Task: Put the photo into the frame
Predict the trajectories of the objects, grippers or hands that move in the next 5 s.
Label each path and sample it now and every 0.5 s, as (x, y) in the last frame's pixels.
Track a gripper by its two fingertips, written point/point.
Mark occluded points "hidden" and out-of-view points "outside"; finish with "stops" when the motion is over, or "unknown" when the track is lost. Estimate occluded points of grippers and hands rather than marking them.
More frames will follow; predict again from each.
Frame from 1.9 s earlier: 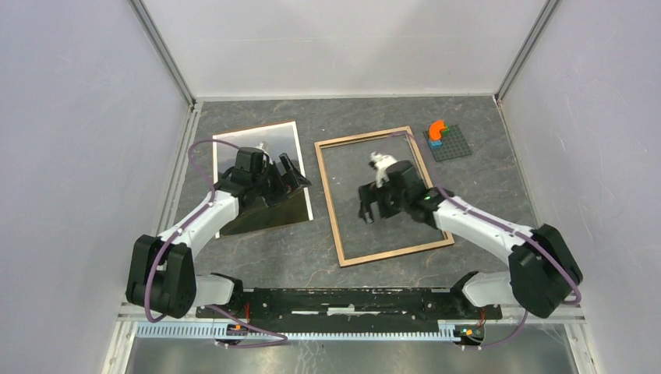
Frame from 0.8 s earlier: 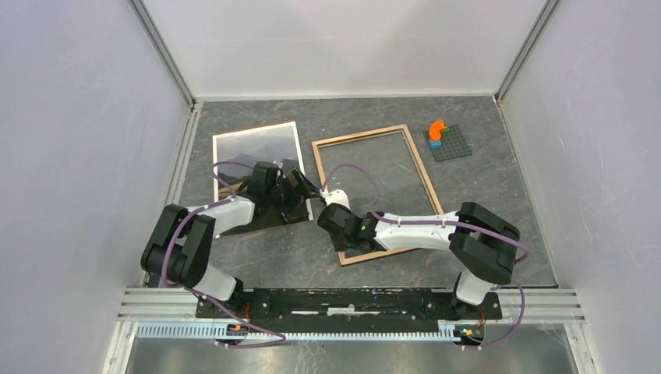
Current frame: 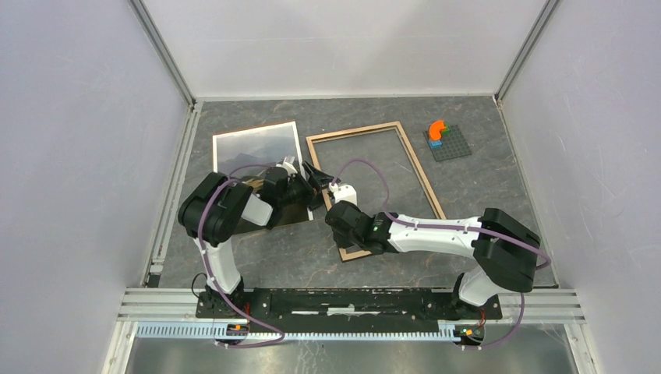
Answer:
robot's left gripper: (331, 195)/(340, 180) (336, 190)/(339, 177) (337, 189)/(338, 177) (334, 185)/(334, 173) (332, 183)/(332, 172) (332, 181)/(331, 170) (332, 178)/(331, 169) (332, 174)/(332, 167) stops
robot's right gripper: (336, 236)/(339, 234) (337, 235)/(341, 234) (332, 225)/(356, 214) (401, 168)/(424, 165) (408, 173)/(420, 174) (409, 175)/(420, 176) (416, 174)/(426, 176) (414, 177)/(423, 178) stops

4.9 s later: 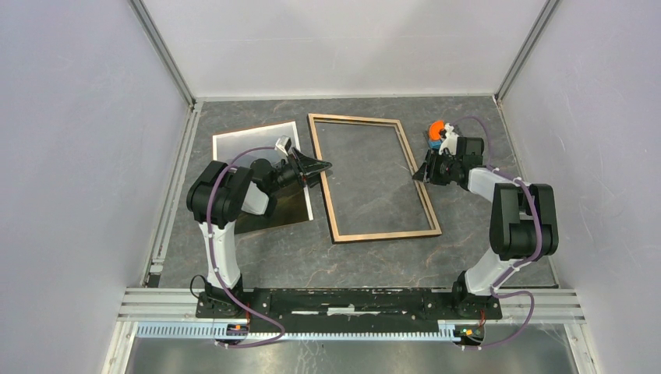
robot's left gripper: (332, 171)/(331, 164) (331, 170)/(330, 163) (331, 168)/(331, 163) (333, 164)/(332, 158) (333, 162)/(332, 157) (334, 161)/(332, 155) (332, 161)/(330, 153) (332, 164)/(330, 151) (339, 180)/(340, 163) (324, 192)/(342, 174) (287, 195)/(314, 188)
robot's right gripper: (413, 177)/(422, 178) (409, 177)/(415, 178) (408, 177)/(415, 178) (408, 177)/(415, 178) (407, 177)/(414, 178) (405, 177)/(412, 178) (398, 179)/(405, 179) (396, 183)/(404, 184) (407, 169)/(421, 169) (407, 178)/(421, 178) (375, 191)/(389, 189)

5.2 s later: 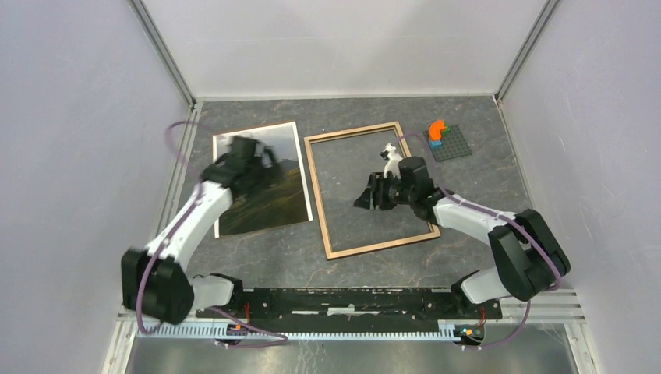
robot's left gripper: (259, 192)/(284, 179) (227, 216)/(244, 194) stops
robot's right gripper: (354, 204)/(364, 202) (294, 216)/(306, 215) (299, 217)/(316, 215) (300, 217)/(314, 216) (299, 216)/(312, 214) (293, 216)/(308, 213) (294, 217)/(311, 213) stops

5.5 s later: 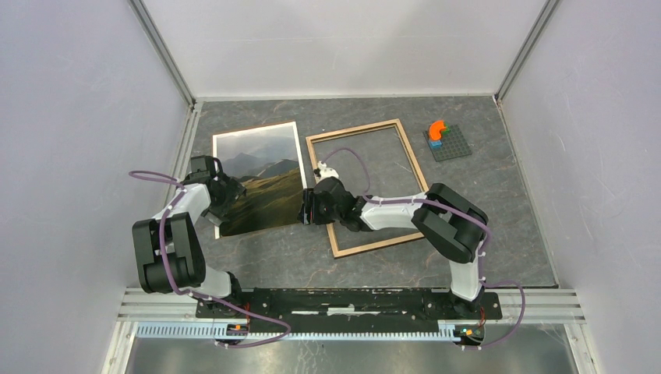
landscape photo: (260, 178) (260, 178) (260, 178) (296, 154) (368, 109) (374, 147) (365, 181) (371, 181) stops
robot's left gripper: (228, 219)/(243, 197) (228, 219)/(244, 197) (228, 219)/(244, 196) (226, 191)/(249, 174) (246, 177)/(271, 170) (231, 186)/(258, 175) stops
robot's right gripper: (298, 217)/(312, 216) (296, 215)/(307, 216) (289, 211)/(295, 213) (308, 186)/(308, 186) (392, 116)/(392, 116) (366, 217)/(366, 217) (351, 224)/(351, 224) (363, 224)/(363, 224) (349, 211)/(349, 211) (363, 218)/(363, 218) (342, 229)/(363, 208)

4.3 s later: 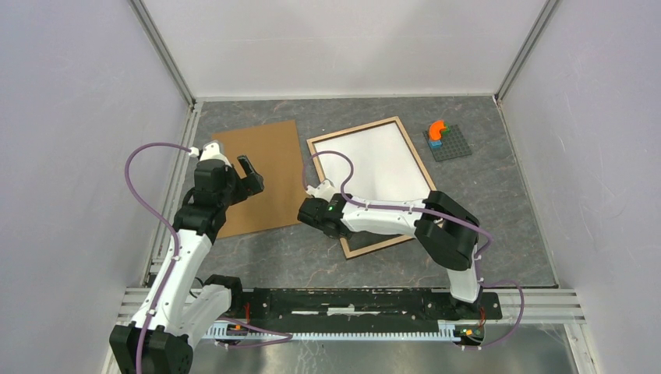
robot's left gripper: (233, 188)/(260, 177) (234, 188)/(260, 177) (206, 197)/(229, 179) (197, 202)/(214, 180) (203, 199)/(217, 178) (208, 198)/(221, 176) (225, 204)/(238, 181) (223, 214)/(239, 192) (211, 216)/(228, 195) stops
robot's right gripper: (362, 218)/(362, 218) (352, 226)/(368, 210) (307, 207)/(330, 193) (294, 197)/(315, 193) (286, 190)/(307, 190) (281, 189)/(301, 189) (295, 184)/(315, 183) (301, 212)/(323, 200) (290, 217)/(312, 205) (300, 206)/(323, 196) (298, 200)/(322, 192)

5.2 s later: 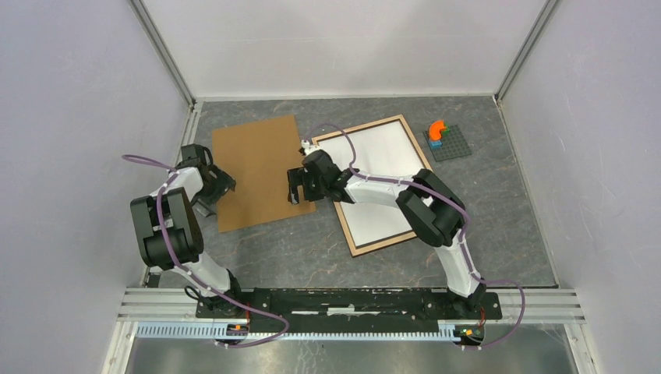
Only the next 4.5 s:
brown backing board: (261, 172) (269, 168) (285, 172) (294, 174) (294, 171) (295, 167) (309, 149) (357, 118) (404, 125) (394, 147)
robot's left gripper: (215, 212)/(232, 191) (227, 212)/(244, 191) (248, 214)/(264, 193) (248, 214)/(264, 193) (249, 214)/(264, 193) (253, 213)/(268, 192) (243, 213)/(262, 194) (238, 204)/(260, 186) stops
robot's right gripper: (289, 199)/(312, 193) (296, 190)/(317, 186) (327, 203)/(346, 200) (336, 202)/(351, 200) (334, 195)/(339, 196) (329, 194)/(330, 195) (339, 178)/(339, 178) (391, 146)/(391, 146) (424, 158)/(424, 158) (405, 171)/(405, 171)

